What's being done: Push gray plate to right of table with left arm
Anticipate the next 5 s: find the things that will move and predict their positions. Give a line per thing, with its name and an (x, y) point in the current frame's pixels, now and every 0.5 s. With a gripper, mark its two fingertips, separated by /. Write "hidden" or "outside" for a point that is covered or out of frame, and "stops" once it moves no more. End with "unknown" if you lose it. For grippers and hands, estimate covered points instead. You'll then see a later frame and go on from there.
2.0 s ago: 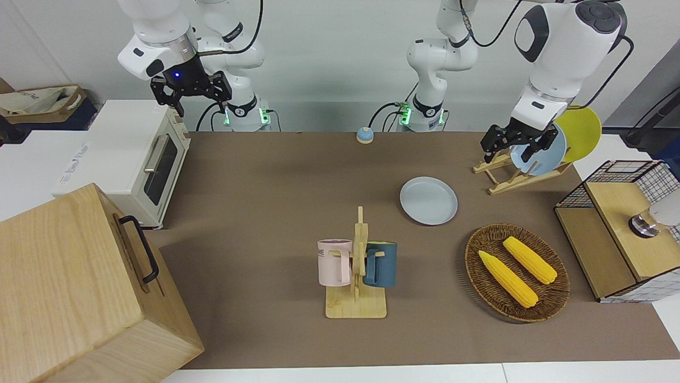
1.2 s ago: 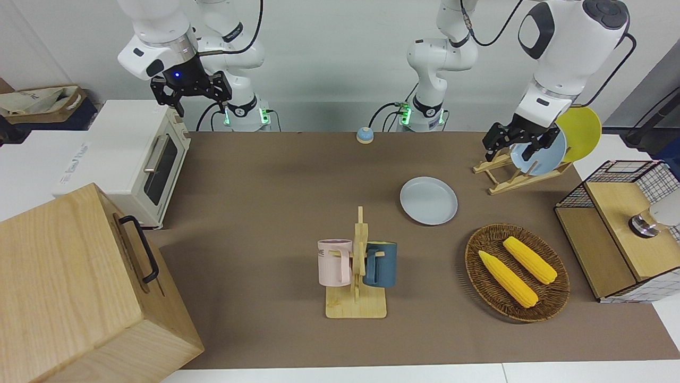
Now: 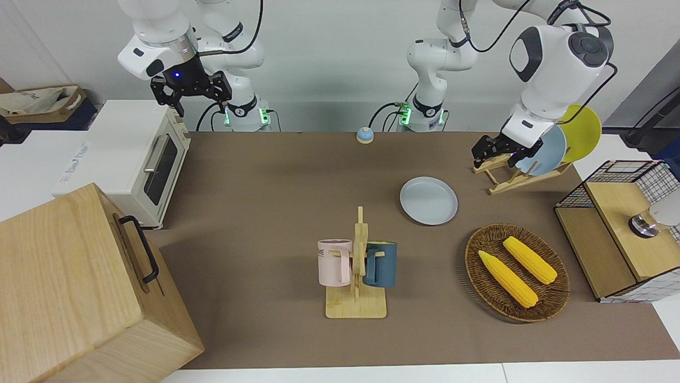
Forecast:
gray plate: (428, 200) (428, 200) (428, 200) (428, 200) (428, 200) (428, 200) (429, 199) (430, 198) (427, 196) (416, 195) (390, 193)
right gripper: (476, 167)/(510, 166) (467, 176)/(499, 175) (458, 184)/(487, 183) (449, 188)/(477, 188) (444, 190)/(471, 189) (442, 192)/(467, 191) (445, 193)/(462, 192) (450, 195)/(455, 194) (448, 195)/(452, 194) (438, 194)/(442, 194) (413, 192)/(417, 192)

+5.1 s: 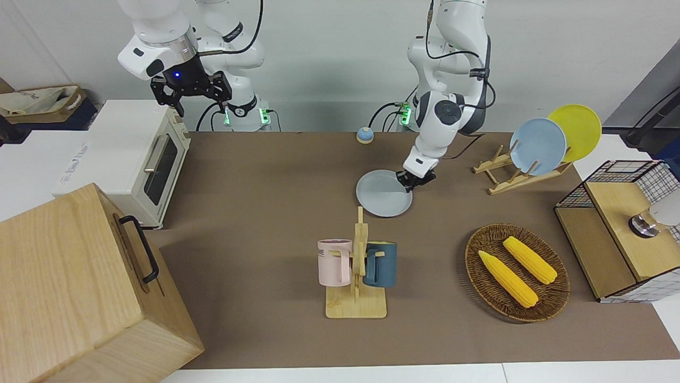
gray plate: (384, 193) (359, 190) (333, 187) (311, 185) (300, 183) stops
right gripper: (406, 191)/(410, 191) (380, 188)/(384, 188) (355, 184)/(359, 184) (333, 181)/(337, 181) (322, 180)/(327, 180) (316, 181)/(332, 180) (322, 181)/(346, 180) (336, 180)/(363, 180) (366, 178)/(394, 178) (407, 168)/(438, 170) (450, 159)/(482, 162)

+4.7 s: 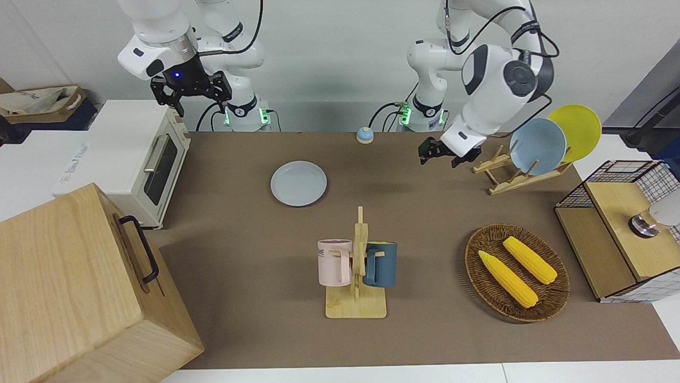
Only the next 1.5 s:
right gripper: (422, 164)/(453, 167) (463, 157)/(496, 160) (492, 154)/(529, 157) (503, 152)/(541, 154)

